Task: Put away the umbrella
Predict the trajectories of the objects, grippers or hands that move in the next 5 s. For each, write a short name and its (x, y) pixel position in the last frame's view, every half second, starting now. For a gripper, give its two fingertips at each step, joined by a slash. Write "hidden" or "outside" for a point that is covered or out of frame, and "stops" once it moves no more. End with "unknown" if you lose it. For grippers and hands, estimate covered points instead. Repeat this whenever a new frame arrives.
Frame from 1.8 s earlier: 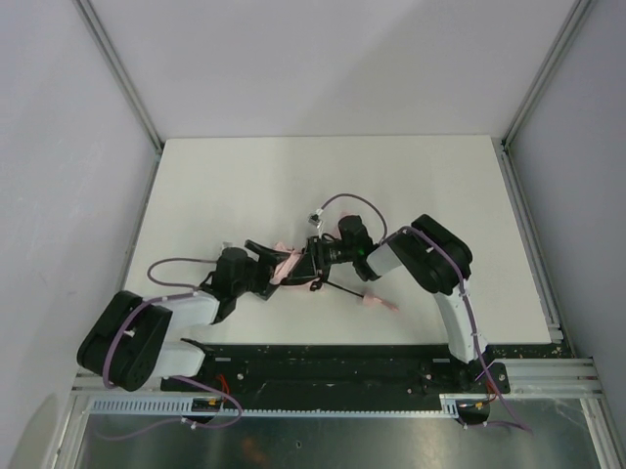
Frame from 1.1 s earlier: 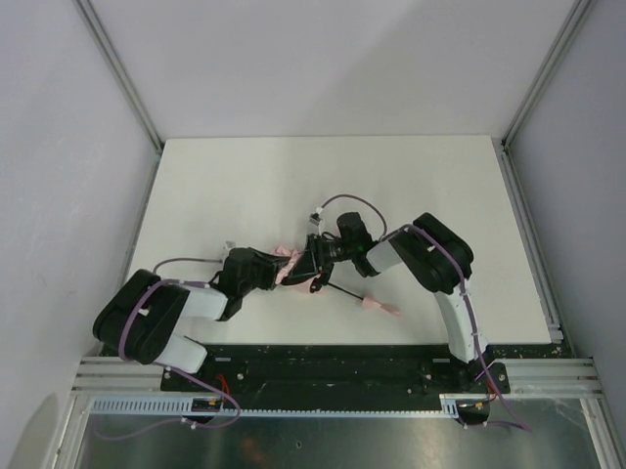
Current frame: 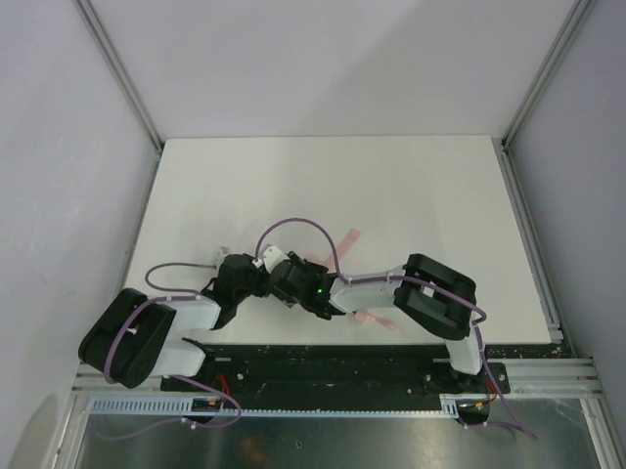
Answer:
robot's left gripper: (280, 276)/(284, 267) (275, 279)/(283, 260) (281, 275)/(286, 262) (285, 267)/(285, 266) (286, 268)/(287, 267) (282, 267)/(284, 261) (280, 273)/(288, 253) (284, 273)/(292, 254) (286, 272)/(292, 257) (281, 276)/(287, 262) (276, 275)/(281, 263)
robot's right gripper: (286, 288)/(300, 272) (286, 277)/(292, 271) (286, 279)/(289, 277) (290, 274)/(305, 267) (288, 292)/(309, 267) (295, 277)/(301, 269) (293, 269)/(297, 265) (295, 273)/(297, 270) (294, 275)/(300, 272) (289, 290)/(311, 268) (289, 285)/(300, 273)

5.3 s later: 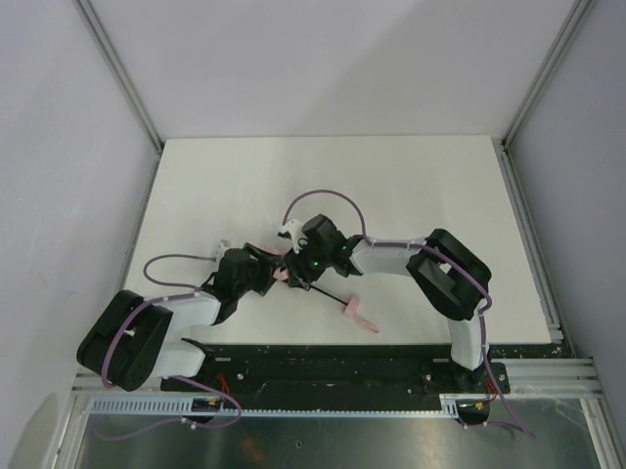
pink folding umbrella: (310, 281) (309, 286) (306, 291) (306, 291) (308, 261) (306, 246) (304, 233) (309, 244) (306, 262) (297, 260) (299, 245)
robot's left gripper: (277, 276)/(285, 258) (285, 272)/(292, 258) (287, 271)/(290, 264) (289, 271)/(292, 264) (293, 231)/(292, 224) (288, 210)/(284, 204) (287, 201)/(282, 195) (293, 206)/(290, 201) (296, 232)/(299, 227) (276, 237)/(278, 231) (280, 216)/(280, 209)
robot's right gripper: (291, 283)/(300, 273) (296, 281)/(303, 277) (293, 289)/(311, 279) (314, 251)/(337, 246) (333, 248)/(349, 267) (332, 253)/(336, 281) (311, 253)/(310, 281) (346, 221)/(358, 232) (316, 241)/(330, 232) (324, 236)/(345, 232) (316, 272)/(327, 301)

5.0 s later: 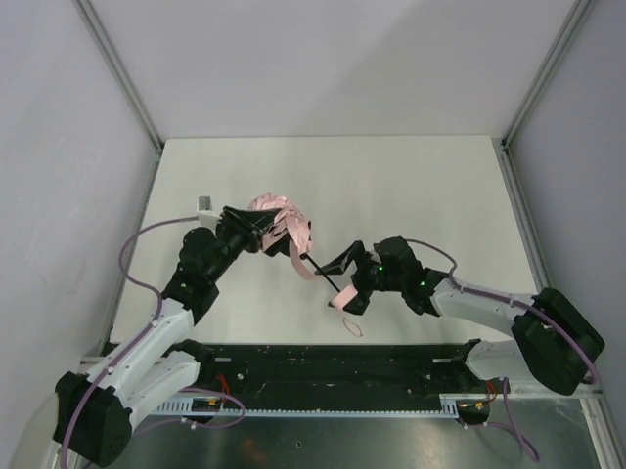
pink folding umbrella: (299, 245) (299, 239) (301, 243) (311, 280) (316, 295) (318, 291) (321, 288) (320, 285) (321, 280) (321, 272) (324, 267)
robot's left gripper: (280, 216)/(280, 209) (280, 211)/(280, 204) (288, 213)/(286, 206) (300, 252)/(300, 245) (298, 276)/(301, 269) (298, 271)/(302, 264) (300, 269)/(304, 262) (299, 269)/(303, 261) (296, 268)/(300, 260) (284, 275)/(296, 250) (287, 267)/(299, 243)
robot's right gripper: (316, 272)/(328, 302) (301, 263)/(304, 287) (287, 264)/(287, 264) (297, 236)/(297, 236) (303, 256)/(303, 256) (307, 242)/(312, 243) (328, 252)/(355, 242) (294, 287)/(312, 261) (302, 269)/(305, 265) (301, 264)/(306, 259) (301, 261)/(305, 257)

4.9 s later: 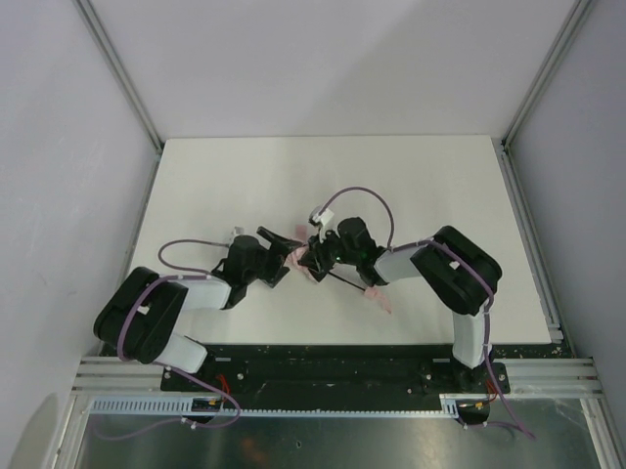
pink folding umbrella: (324, 268) (326, 266) (324, 271) (325, 278) (326, 282) (329, 272) (331, 251) (332, 249) (332, 267) (329, 280) (325, 283)
robot's left gripper: (287, 268)/(299, 243) (291, 263)/(300, 241) (296, 253)/(297, 250) (298, 259)/(299, 255) (303, 264)/(304, 259) (307, 248)/(308, 243) (310, 227)/(310, 222) (310, 226)/(310, 220) (311, 238)/(311, 232) (307, 258)/(310, 253) (300, 265)/(304, 260)
robot's right gripper: (301, 261)/(305, 257) (303, 261)/(306, 257) (302, 262)/(309, 256) (314, 263)/(332, 258) (348, 247)/(364, 260) (323, 262)/(332, 282) (321, 283)/(326, 300) (310, 279)/(312, 291) (318, 245)/(318, 245) (316, 230)/(316, 230) (313, 243)/(313, 243)

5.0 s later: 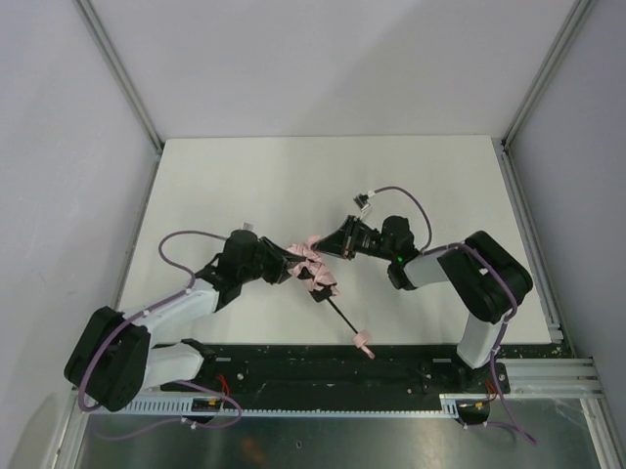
pink folding umbrella: (325, 283) (318, 294) (316, 299) (319, 291) (317, 284) (317, 281) (317, 281) (318, 278) (317, 273) (315, 279) (314, 286)
robot's left gripper: (300, 266)/(303, 261) (298, 274)/(301, 268) (296, 279)/(300, 274) (297, 276)/(300, 270) (291, 266)/(294, 260) (289, 266)/(292, 260) (290, 266)/(293, 260) (291, 264)/(294, 258) (291, 260)/(294, 254) (290, 263)/(293, 257) (290, 269)/(293, 263)
robot's right gripper: (312, 245)/(312, 245) (302, 264)/(302, 264) (300, 274)/(300, 274) (301, 266)/(301, 266) (277, 301)/(277, 301) (307, 240)/(323, 243) (308, 240)/(319, 243) (312, 232)/(312, 232) (306, 237)/(306, 237) (295, 251)/(295, 251) (292, 268)/(292, 268)

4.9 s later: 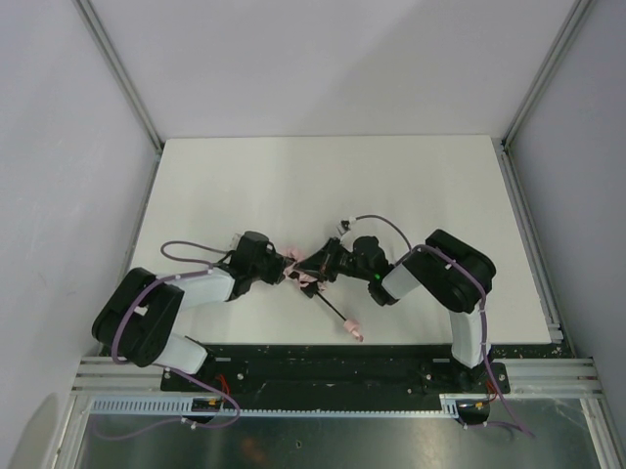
pink folding umbrella: (314, 285) (313, 289) (312, 293) (312, 295) (312, 292) (313, 287) (314, 283) (314, 282) (309, 279) (305, 276) (278, 241)
robot's left gripper: (290, 268)/(293, 262) (291, 271)/(294, 265) (290, 271)/(293, 266) (294, 276)/(297, 270) (294, 275)/(297, 269) (291, 269)/(295, 263) (293, 263)/(298, 258) (293, 262)/(298, 257) (285, 254)/(290, 249) (283, 253)/(288, 248) (263, 224)/(269, 220)
robot's right gripper: (293, 267)/(293, 267) (290, 278)/(290, 278) (285, 283)/(285, 283) (292, 290)/(292, 290) (289, 290)/(289, 290) (290, 285)/(290, 285) (292, 279)/(292, 279) (291, 284)/(291, 283) (284, 294)/(292, 285) (277, 295)/(284, 284) (327, 270)/(343, 264)

